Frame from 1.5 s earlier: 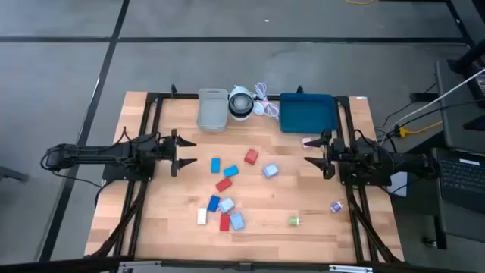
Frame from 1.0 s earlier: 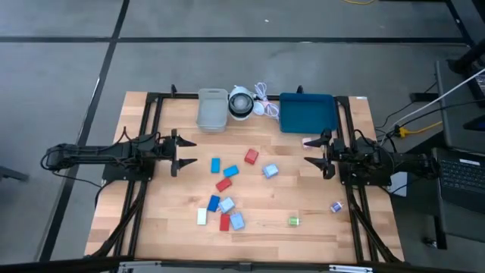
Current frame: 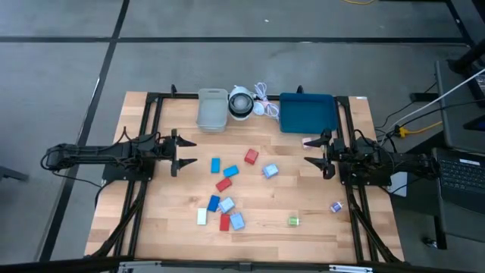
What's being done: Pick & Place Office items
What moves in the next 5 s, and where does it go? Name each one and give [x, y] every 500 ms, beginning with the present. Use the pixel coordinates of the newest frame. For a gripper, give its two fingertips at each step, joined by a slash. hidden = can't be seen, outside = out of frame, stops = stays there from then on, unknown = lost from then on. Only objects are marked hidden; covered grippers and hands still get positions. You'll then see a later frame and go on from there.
robot's left gripper: [198, 146]/[198, 160] [198, 146]/[198, 160] [198, 146]/[198, 160] [196, 137]/[199, 152] [192, 126]/[194, 139] [172, 108]/[171, 118] [177, 111]/[172, 117] [185, 101]/[182, 106] [212, 91]/[219, 106] [231, 113]/[237, 127] [233, 105]/[239, 119]
robot's right gripper: [304, 158]/[304, 144] [304, 158]/[304, 144] [316, 124]/[319, 118] [321, 119]/[316, 122] [327, 112]/[321, 115] [321, 110]/[319, 111] [323, 107]/[324, 108] [311, 97]/[318, 96] [305, 108]/[317, 101] [303, 128]/[315, 120] [304, 148]/[317, 144]

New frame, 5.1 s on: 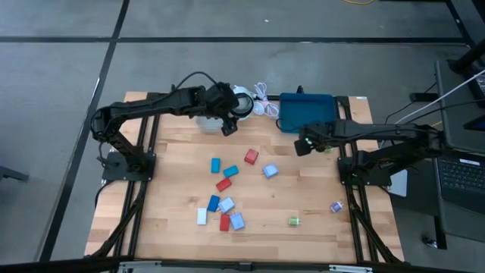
robot's left gripper: [233, 106]/[239, 119] [233, 106]/[238, 119] [229, 105]/[234, 118] [227, 102]/[233, 114] [227, 102]/[232, 115] [225, 107]/[229, 119] [224, 105]/[229, 118] [224, 106]/[229, 118] [225, 107]/[230, 118] [228, 105]/[233, 117] [230, 104]/[235, 115]
robot's right gripper: [304, 148]/[317, 145] [302, 149]/[317, 145] [299, 145]/[313, 142] [299, 144]/[310, 143] [300, 142]/[307, 142] [297, 145]/[308, 144] [298, 144]/[305, 144] [299, 144]/[301, 144] [289, 150]/[291, 150] [281, 125]/[283, 125] [302, 112]/[304, 111]

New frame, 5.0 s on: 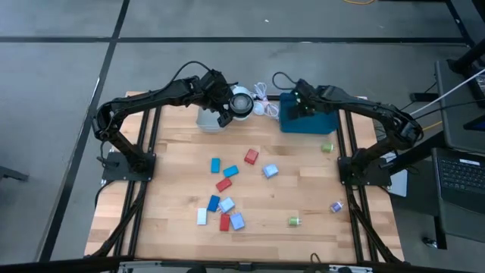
robot's right gripper: [302, 112]/[304, 111] [298, 111]/[307, 109] [315, 133]/[324, 128] [320, 155]/[332, 150] [317, 152]/[332, 150] [301, 150]/[315, 153] [299, 139]/[310, 147] [308, 136]/[316, 148] [296, 134]/[310, 132] [328, 144]/[331, 131] [331, 154]/[334, 141]

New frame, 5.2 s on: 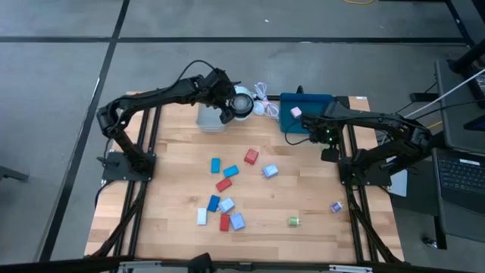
small green spool: [327, 147] hidden hidden hidden [327, 147] hidden hidden hidden hidden hidden [310, 121]
robot's left gripper: [231, 99]/[236, 111] [236, 100]/[241, 112] [235, 98]/[240, 110] [237, 96]/[242, 108] [238, 96]/[242, 108] [238, 96]/[243, 108] [239, 94]/[244, 106] [246, 81]/[251, 94] [239, 85]/[245, 97] [239, 84]/[244, 97] [244, 96]/[249, 108]
robot's right gripper: [333, 155]/[335, 142] [322, 153]/[324, 141] [329, 153]/[332, 141] [327, 152]/[330, 139] [326, 155]/[330, 143] [325, 151]/[328, 143] [324, 150]/[326, 144] [305, 127]/[308, 122] [307, 115]/[311, 110] [304, 116]/[313, 107] [281, 100]/[288, 95]

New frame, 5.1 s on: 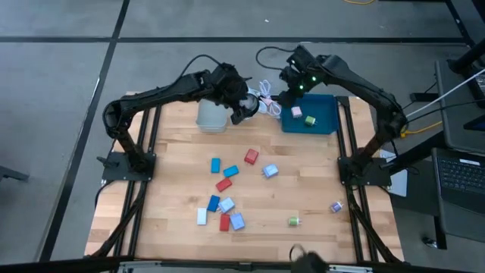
light blue box: [226, 205] [226, 205] [226, 205] hidden hidden hidden hidden [261, 174] [282, 130] [290, 116] [298, 102]
light blue box: [237, 221] [237, 221] [237, 221] [237, 221] [237, 221] [238, 223] [244, 234] stops
robot's left gripper: [248, 100]/[252, 113] [242, 145]/[245, 158] [226, 177]/[236, 189] [221, 203]/[230, 215] [224, 199]/[234, 211] [228, 202]/[237, 214] [228, 201]/[236, 212] [251, 186]/[257, 194] [278, 130]/[284, 136] [279, 106]/[284, 112] [297, 102]/[300, 107]
robot's right gripper: [278, 103]/[284, 97] [281, 106]/[286, 99] [285, 105]/[289, 97] [282, 105]/[286, 96] [280, 110]/[284, 101] [280, 110]/[284, 101] [280, 110]/[284, 101] [283, 82]/[288, 73] [329, 64]/[335, 54] [327, 63]/[333, 53] [322, 60]/[330, 51]

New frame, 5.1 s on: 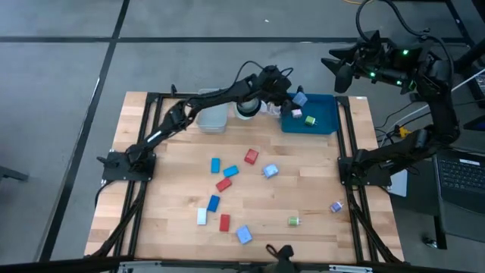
light blue box: [300, 99] [298, 99] [297, 120] [296, 125] stops
light blue box: [271, 171] [271, 171] [271, 171] [271, 171] [271, 171] [271, 171] [271, 171] [274, 173] [274, 174] [276, 173] [281, 165]
robot's left gripper: [297, 101]/[301, 107] [295, 102]/[299, 107] [297, 97]/[303, 107] [292, 118]/[294, 130] [270, 140]/[275, 153] [269, 156]/[277, 168] [267, 163]/[276, 175] [265, 173]/[272, 186] [270, 170]/[278, 182] [271, 168]/[276, 176] [288, 155]/[293, 162]
robot's right gripper: [322, 60]/[330, 52] [323, 58]/[331, 50] [323, 58]/[331, 50] [322, 59]/[330, 51] [320, 64]/[327, 54] [318, 68]/[323, 58] [318, 69]/[323, 59] [315, 69]/[320, 60] [307, 72]/[312, 63] stops

